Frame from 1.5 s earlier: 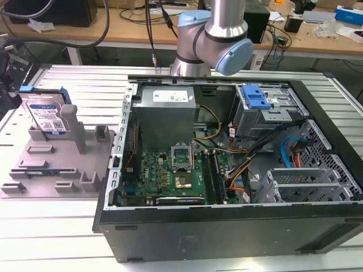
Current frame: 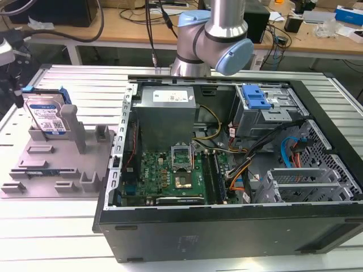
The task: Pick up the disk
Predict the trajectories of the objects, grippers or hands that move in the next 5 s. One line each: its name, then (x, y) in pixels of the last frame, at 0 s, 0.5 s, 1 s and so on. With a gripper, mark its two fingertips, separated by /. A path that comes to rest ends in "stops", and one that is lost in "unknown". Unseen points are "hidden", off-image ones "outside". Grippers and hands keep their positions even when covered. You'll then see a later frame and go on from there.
black robot gripper: (21, 107)/(0, 108) (29, 104)/(0, 105) (30, 103)/(0, 106) (30, 102)/(0, 109) (30, 101)/(0, 111) (29, 101)/(0, 113) (29, 100)/(0, 114) (29, 100)/(2, 115) (30, 99)/(5, 115) (31, 99)/(8, 116) (32, 99)/(12, 116)

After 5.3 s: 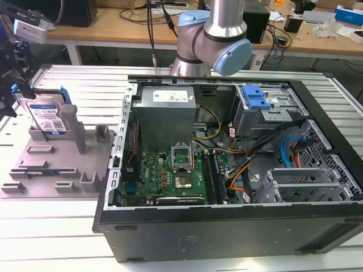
black robot gripper: (33, 99)/(14, 116) (32, 100)/(15, 117) (33, 97)/(19, 115) (38, 90)/(26, 106) (43, 83)/(31, 98) (41, 82)/(29, 97) (39, 81)/(28, 96) (38, 81)/(27, 95) (36, 81)/(26, 95) stops

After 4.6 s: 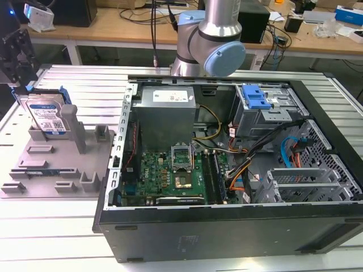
black robot gripper: (35, 80)/(26, 95) (34, 82)/(25, 97) (33, 83)/(25, 98) (33, 84)/(26, 99) (33, 86)/(26, 100) (33, 87)/(27, 100) (33, 88)/(27, 101) (33, 90)/(28, 102) (33, 91)/(28, 103) stops

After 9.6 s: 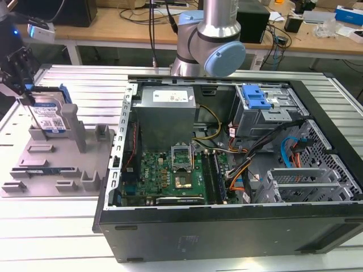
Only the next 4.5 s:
hard disk in blue caddy: (47, 113) (46, 111) (45, 107) (42, 100) (38, 91) (34, 80) (29, 69) (25, 58) (21, 48) (18, 41)
black robot gripper: (33, 97)/(32, 105) (32, 95)/(31, 103) (30, 91)/(28, 98) (26, 83)/(24, 90) (20, 73)/(18, 80) (14, 60)/(12, 68) (11, 53)/(8, 60) outside outside outside

